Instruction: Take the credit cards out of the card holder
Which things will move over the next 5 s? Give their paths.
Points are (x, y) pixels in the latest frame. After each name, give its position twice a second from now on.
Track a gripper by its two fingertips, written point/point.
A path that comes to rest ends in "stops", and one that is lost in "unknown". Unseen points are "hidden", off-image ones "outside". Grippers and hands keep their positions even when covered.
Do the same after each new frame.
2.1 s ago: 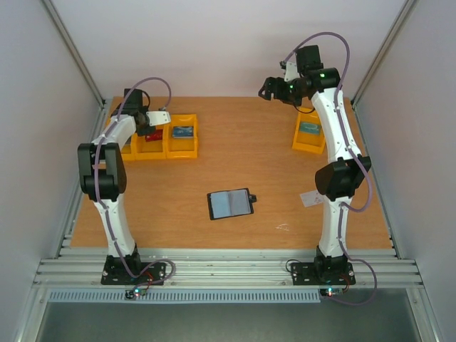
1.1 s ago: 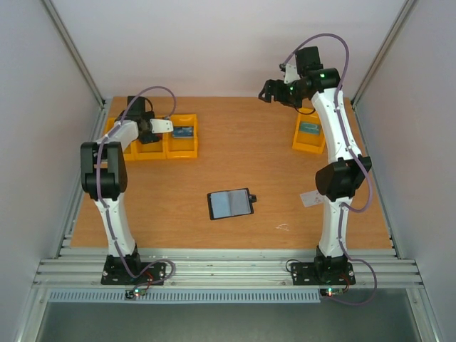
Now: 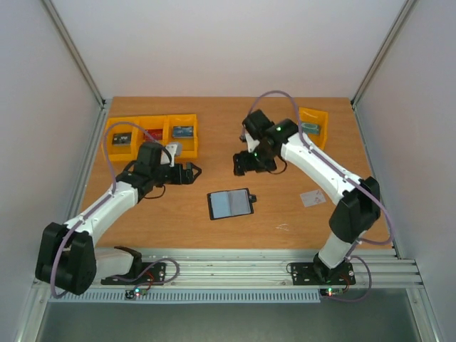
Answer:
black card holder with clear sleeves: (231, 204) (231, 204) (231, 204) (227, 205) (224, 205) (219, 182) (216, 150) (214, 137) (208, 141) stops
robot's left gripper: (183, 170)/(201, 171) (192, 195)/(211, 191) (200, 202)/(217, 194) (209, 202)/(222, 197) (216, 201)/(217, 201) (223, 165)/(224, 166) (209, 132)/(209, 134) (207, 126)/(208, 128) (196, 136)/(197, 138) (193, 131)/(194, 133) (196, 129)/(196, 131)
robot's right gripper: (237, 177)/(254, 167) (237, 202)/(255, 194) (235, 208)/(246, 203) (231, 209)/(237, 207) (227, 209)/(234, 207) (248, 166)/(257, 161) (255, 132)/(260, 112) (247, 165)/(248, 135) (244, 150)/(249, 128) (235, 175)/(236, 143) (217, 173)/(223, 137)

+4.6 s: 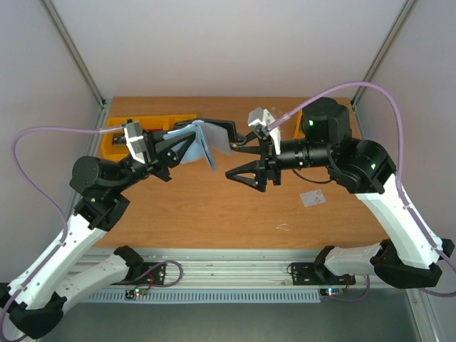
black card holder with clear sleeves: (204, 141) (205, 140) (206, 140) (206, 140) (205, 140) (207, 140) (209, 139) (209, 141) (209, 134) (214, 128) (210, 134)
robot's left gripper: (194, 130)/(194, 132) (196, 129)/(196, 131) (196, 128)/(197, 130) (197, 129)/(198, 131) (199, 129)/(200, 131) (203, 132)/(203, 134) (204, 133)/(204, 135) (205, 136)/(206, 138) (202, 124)/(221, 149) (207, 123)/(218, 133) (209, 135)/(211, 138)
robot's right gripper: (229, 180)/(230, 145) (216, 172)/(221, 137) (212, 172)/(217, 136) (212, 173)/(216, 139) (215, 163)/(219, 141) (209, 165)/(219, 134) (215, 152)/(230, 124) (220, 139)/(223, 132) (213, 132)/(214, 130) (218, 126)/(219, 125) (217, 134)/(218, 133)

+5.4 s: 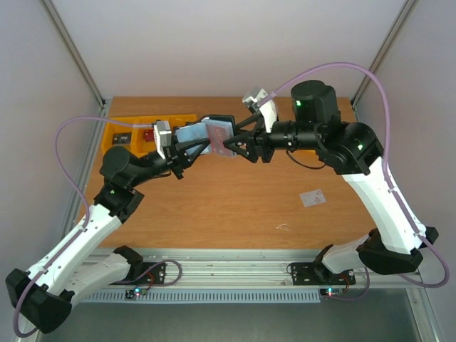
black card holder with clear sleeves: (207, 135) (207, 134) (208, 134) (212, 134) (231, 129) (222, 139) (222, 155) (221, 157) (215, 146) (207, 137) (212, 142)
red credit card: (220, 139) (219, 139) (219, 141) (223, 138) (234, 133) (218, 145) (214, 162) (213, 164) (209, 151) (204, 149) (212, 155)
robot's left gripper: (208, 137)/(208, 139) (207, 138)/(207, 139) (208, 139)/(209, 141) (203, 130)/(211, 142) (195, 132)/(211, 146) (199, 137)/(217, 155) (206, 142)/(214, 166) (211, 163)/(211, 166) (206, 149)/(206, 150) (207, 149)/(207, 150) (211, 155)/(212, 156)
robot's right gripper: (226, 147)/(231, 128) (235, 139)/(241, 124) (224, 147)/(233, 123) (220, 135)/(220, 134) (243, 130)/(244, 129) (232, 138)/(232, 138) (228, 160)/(228, 159) (231, 159)/(231, 157) (244, 147)/(252, 130) (211, 164)/(213, 151) (215, 151)/(216, 145)

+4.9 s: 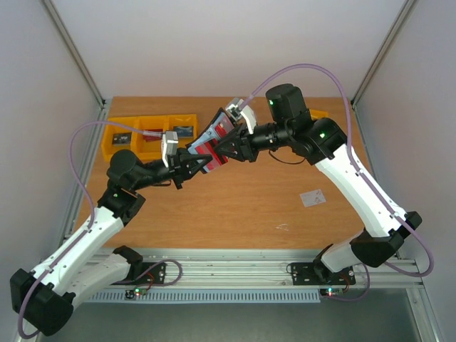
black card holder with clear sleeves: (212, 141) (209, 151) (208, 152) (209, 151) (209, 153) (211, 153) (221, 162) (230, 179) (239, 197) stops
red credit card: (212, 155) (213, 157) (217, 155) (221, 153) (225, 154) (237, 144) (257, 144) (265, 151) (269, 158) (259, 149) (230, 157)
robot's left gripper: (211, 155)/(212, 156) (211, 154)/(213, 159) (211, 153)/(213, 159) (213, 156)/(213, 157) (214, 156)/(214, 156) (214, 156)/(214, 156) (222, 160)/(222, 161) (261, 191)/(261, 192) (235, 197)/(238, 198) (206, 172)/(222, 182) (213, 151)/(218, 173)
robot's right gripper: (215, 152)/(217, 144) (216, 150)/(216, 150) (222, 149)/(222, 149) (226, 147)/(226, 147) (231, 149)/(231, 149) (241, 141)/(241, 141) (263, 137)/(263, 137) (285, 155)/(285, 155) (275, 155)/(275, 155) (264, 145)/(264, 145) (237, 152)/(237, 152)

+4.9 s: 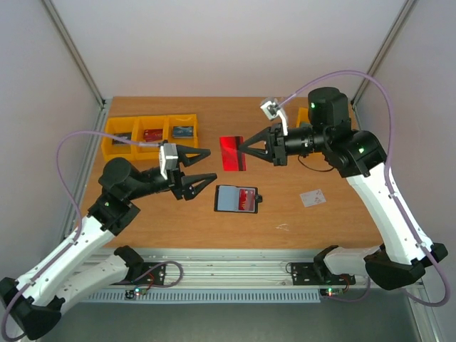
red credit card: (232, 153) (205, 153) (177, 143) (154, 135) (153, 135) (153, 135) hidden hidden (153, 135) (153, 135) hidden
robot's left gripper: (211, 151)/(217, 174) (221, 160)/(221, 160) (199, 138)/(199, 138) (149, 116)/(149, 116) (150, 122)/(150, 122) (154, 125)/(154, 125) (153, 130)/(153, 131) (152, 117)/(155, 134) (151, 106)/(155, 129) (146, 101)/(153, 111) (156, 144)/(158, 145)
robot's right gripper: (240, 149)/(240, 149) (231, 158)/(231, 158) (239, 152)/(256, 125) (254, 133)/(276, 113) (256, 121)/(275, 106) (261, 117)/(280, 103) (260, 118)/(278, 103) (261, 118)/(279, 103) (265, 130)/(282, 112) stops

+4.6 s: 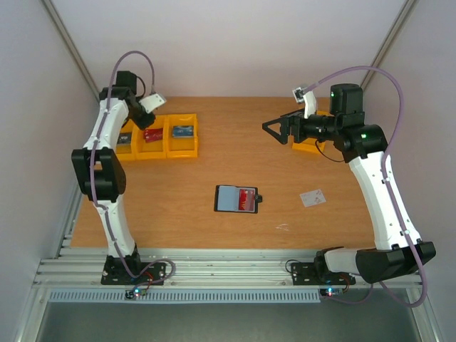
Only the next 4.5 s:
robot's left gripper: (151, 119)/(153, 122) (156, 147)/(158, 148) (148, 137)/(152, 139) (152, 133)/(156, 136) (156, 147)/(156, 147) (149, 142)/(151, 142) (147, 133)/(150, 134) (144, 123)/(152, 126) (151, 115)/(168, 123) (178, 159)/(195, 162)
robot's right gripper: (264, 132)/(279, 113) (264, 132)/(279, 113) (264, 126)/(280, 107) (264, 124)/(280, 105) (264, 125)/(280, 106) (265, 123)/(282, 105) (265, 123)/(283, 104) (267, 125)/(286, 109) (242, 181)/(261, 169) (243, 202)/(263, 193)

